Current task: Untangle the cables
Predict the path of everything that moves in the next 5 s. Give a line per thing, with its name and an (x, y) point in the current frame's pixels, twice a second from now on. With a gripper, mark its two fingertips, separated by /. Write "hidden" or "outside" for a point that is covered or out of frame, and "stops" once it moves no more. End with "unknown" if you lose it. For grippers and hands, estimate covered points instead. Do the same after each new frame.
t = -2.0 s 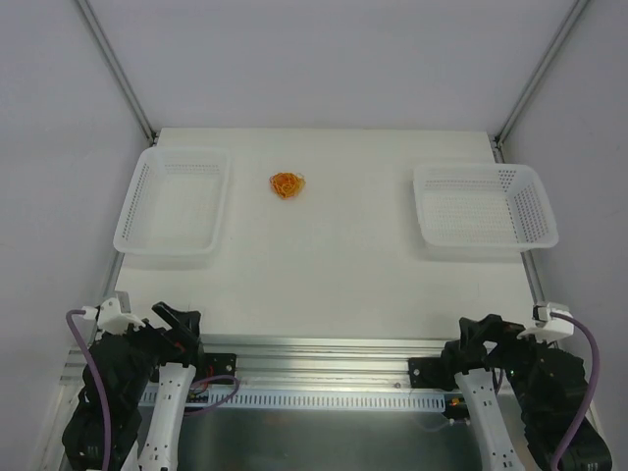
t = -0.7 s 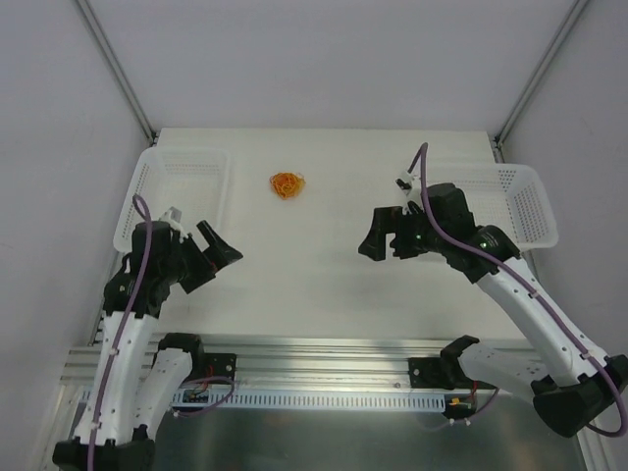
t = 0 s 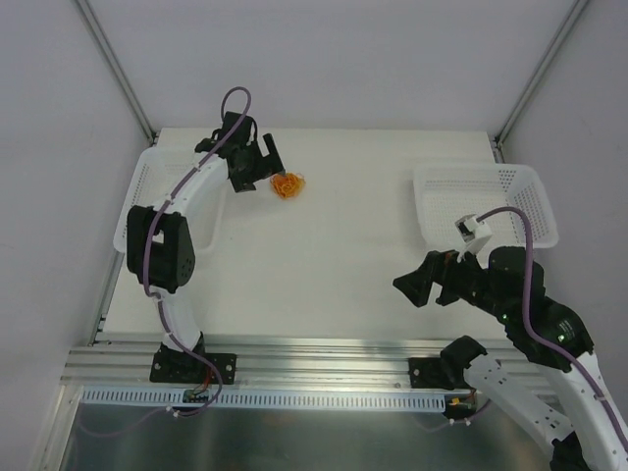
tangled orange and yellow cable bundle: (286, 184) (293, 188) (304, 225) (320, 301) (319, 307) (315, 302) (313, 278) (329, 285) (339, 296) stops
thin yellow cable: (287, 184) (295, 188) (305, 225) (321, 301) (320, 307) (316, 302) (314, 278) (330, 285) (340, 296) stops
thin yellow cable: (287, 184) (295, 188) (305, 225) (321, 301) (319, 307) (315, 302) (313, 278) (329, 285) (339, 296) stops
thin yellow cable: (287, 184) (295, 188) (305, 225) (321, 301) (319, 307) (315, 302) (313, 278) (329, 285) (339, 296) stops
robot's left gripper: (256, 187)/(284, 174) (270, 189)/(292, 179) (293, 225)/(296, 225) (310, 303)/(312, 303) (312, 311)/(315, 311) (307, 307)/(309, 307) (301, 275)/(305, 274) (284, 279)/(310, 274) (292, 287)/(318, 282) (302, 294)/(328, 292) (307, 299)/(333, 298)
robot's right gripper: (395, 280)/(423, 272) (406, 297)/(434, 291) (396, 300)/(424, 295) (363, 297)/(387, 291) (331, 306)/(341, 299) (325, 294)/(326, 294) (337, 265)/(337, 265) (345, 288)/(352, 286) (337, 277)/(350, 271) (346, 285)/(353, 282) (345, 284)/(346, 284)

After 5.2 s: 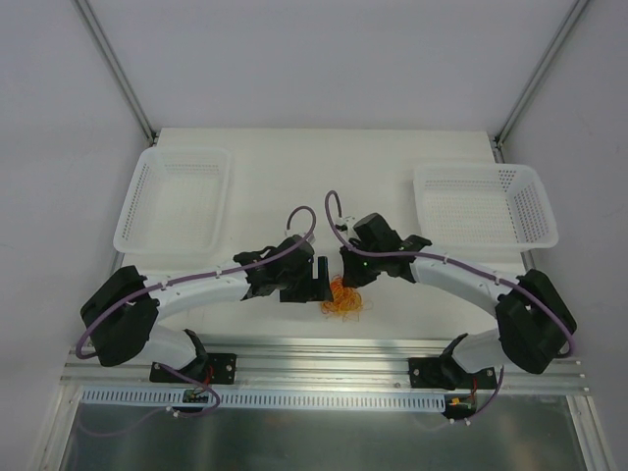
tangled orange and yellow cable bundle: (342, 297) (339, 297) (331, 290) (326, 272) (344, 276) (353, 281) (358, 282) (334, 273) (289, 265) (277, 268) (277, 271)
thin yellow cable: (343, 296) (340, 295) (337, 285) (343, 260) (369, 257) (364, 269) (365, 271) (368, 256) (404, 228) (418, 239) (401, 232)
thin yellow cable: (342, 297) (339, 297) (331, 290) (326, 272) (344, 276) (353, 281) (359, 282) (335, 273) (290, 265) (278, 268) (278, 271)
thin yellow cable: (342, 297) (339, 297) (331, 290) (326, 272) (344, 276) (353, 281) (359, 282) (335, 273) (290, 265) (278, 268) (278, 271)
robot's left gripper: (307, 299)/(332, 299) (311, 291)/(335, 289) (311, 287)/(330, 283) (282, 276)/(299, 270) (266, 270)/(286, 262) (310, 264)/(337, 280) (346, 269)/(363, 294) (341, 273)/(342, 274) (281, 261)/(283, 262) (272, 264)/(279, 264) (265, 255)/(296, 254)
robot's right gripper: (343, 284)/(343, 284) (338, 278)/(338, 278) (342, 266)/(342, 266) (391, 222)/(391, 222) (415, 215)/(415, 215) (383, 230)/(383, 230) (374, 236)/(374, 236) (395, 229)/(395, 229) (462, 208)/(462, 208) (472, 217)/(472, 217) (431, 207)/(431, 207)

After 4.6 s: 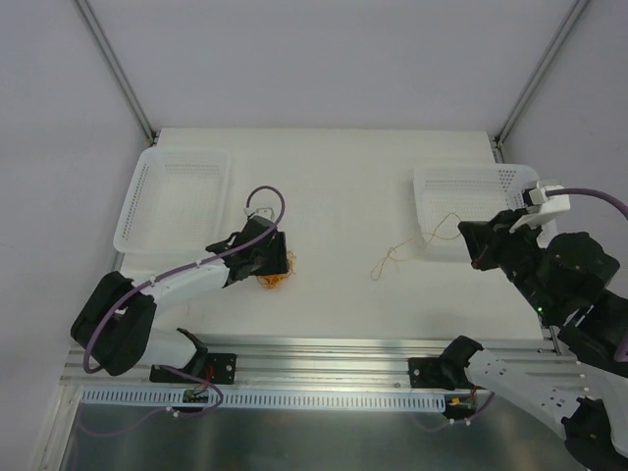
tangled orange and yellow cable bundle: (277, 269) (277, 272) (278, 266) (278, 265) (278, 265) (278, 266) (278, 268) (277, 268) (278, 265) (282, 258) (283, 256)
thin yellow cable: (417, 244) (396, 228) (451, 191) (456, 192) (471, 212) stops
thin yellow cable: (278, 269) (278, 272) (280, 265) (281, 264) (281, 264) (280, 265) (280, 267) (279, 267) (280, 264) (285, 257) (286, 254)
thin yellow cable: (278, 269) (278, 272) (280, 265) (281, 264) (281, 264) (281, 265) (281, 266) (280, 266) (282, 262) (298, 248) (337, 239)
robot's left gripper: (269, 266)/(287, 265) (262, 253)/(293, 253) (252, 270)/(283, 270) (251, 278)/(281, 278) (252, 279)/(283, 280) (252, 269)/(285, 273) (254, 273)/(283, 275) (250, 274)/(277, 272) (257, 277)/(279, 272) (272, 270)/(274, 269) (272, 269)/(273, 269)
robot's right gripper: (462, 221)/(462, 221) (429, 189)/(429, 189) (492, 141)/(492, 141) (497, 154)/(497, 154) (472, 170)/(499, 185) (361, 223)/(384, 223) (301, 251)/(318, 248) (277, 247)/(285, 246) (289, 243)/(289, 243) (326, 230)/(326, 230) (411, 199)/(411, 199)

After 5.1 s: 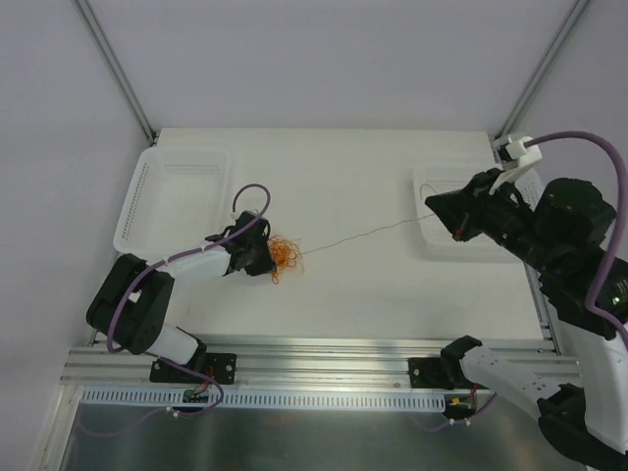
tangled orange and yellow cable bundle: (283, 256) (281, 256) (278, 257) (278, 273) (277, 274) (275, 276) (275, 275) stops
thin yellow cable: (286, 254) (284, 254) (281, 257) (281, 273) (280, 274) (279, 275) (283, 273) (323, 253) (420, 210) (435, 201) (446, 193)
thin yellow cable: (349, 236) (365, 250) (337, 266) (336, 282) (334, 282) (334, 283) (330, 281) (321, 275) (312, 267) stops
robot's left gripper: (272, 269)/(273, 269) (268, 270)/(270, 269) (261, 264)/(271, 261) (257, 274)/(281, 268) (250, 273)/(277, 271) (256, 265)/(280, 264) (263, 270)/(270, 270) (263, 270)/(264, 270) (256, 270)/(257, 269) (248, 269)/(263, 266) (238, 255)/(270, 252)
robot's right gripper: (430, 197)/(430, 197) (470, 217)/(470, 217) (404, 275)/(429, 274) (351, 267)/(373, 262) (313, 260)/(332, 261) (294, 262)/(306, 264) (303, 265)/(303, 265) (348, 244)/(348, 244) (449, 200)/(449, 200) (476, 201)/(476, 201) (493, 166)/(493, 166)

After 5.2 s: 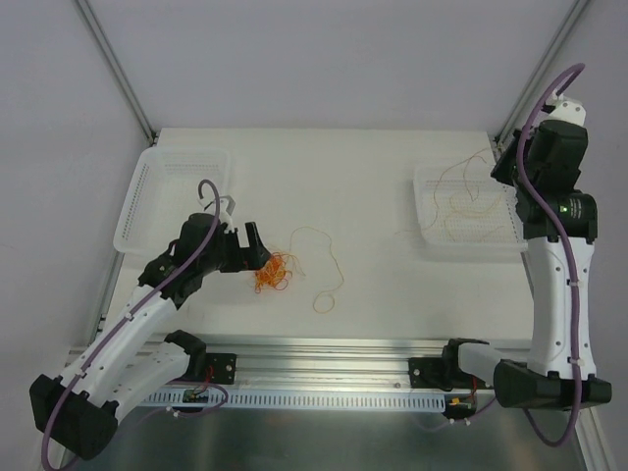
tangled orange and yellow cable bundle: (274, 271) (274, 271) (274, 271) (274, 271) (274, 271) (273, 269) (278, 266) (289, 261) (291, 263) (287, 270) (286, 271)
thin yellow cable: (449, 190) (460, 215) (462, 217) (463, 219) (463, 219) (463, 219) (463, 219) hidden (463, 219) stops
thin yellow cable: (316, 267) (316, 267) (316, 267) (316, 267) (316, 267) (314, 266) (316, 261) (325, 258) (327, 268) (325, 274) (325, 275)
robot's left gripper: (237, 255)/(269, 254) (238, 268)/(269, 267) (239, 274)/(271, 272) (242, 279)/(273, 275) (251, 278)/(277, 273) (261, 276)/(266, 274) (260, 273)/(263, 272) (263, 269)/(265, 269) (258, 269)/(259, 269) (252, 277)/(277, 272) (249, 270)/(277, 272)
robot's right gripper: (505, 158)/(505, 158) (510, 163)/(525, 171) (446, 182)/(467, 191) (333, 238)/(351, 237) (297, 265)/(308, 264) (302, 270)/(302, 270) (369, 238)/(369, 238) (440, 213)/(440, 213) (424, 239)/(426, 239) (379, 268)/(397, 265) (327, 244)/(348, 235)

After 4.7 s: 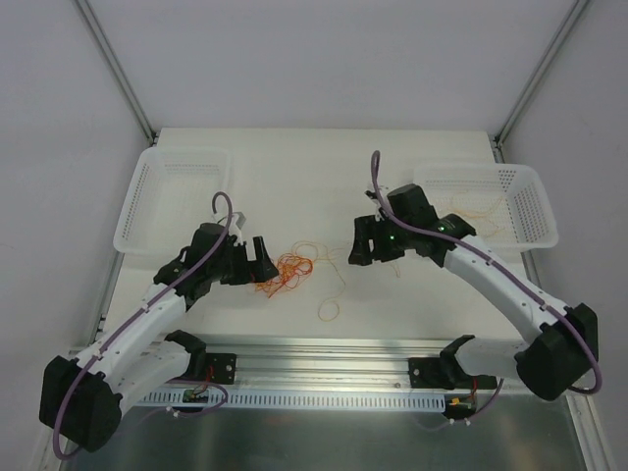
thin yellow cable: (325, 275) (325, 275) (309, 277) (335, 250) (388, 214) (427, 191) (437, 196) (443, 194) (460, 208) (468, 218) (468, 218)
robot's left gripper: (249, 273)/(277, 271) (253, 267)/(280, 270) (261, 278)/(278, 277) (268, 277)/(269, 277) (267, 276)/(268, 276) (261, 275)/(262, 275) (250, 272)/(262, 269) (237, 254)/(268, 254) (228, 260)/(260, 265) (228, 262)/(260, 267) (237, 267)/(267, 270)
robot's right gripper: (351, 260)/(371, 255) (316, 243)/(336, 233) (314, 248)/(315, 247) (340, 204)/(340, 204) (433, 164)/(433, 164) (489, 150)/(489, 150) (482, 157)/(482, 157) (485, 152)/(485, 152) (521, 162)/(521, 162) (495, 181)/(522, 203) (379, 214)/(407, 221)

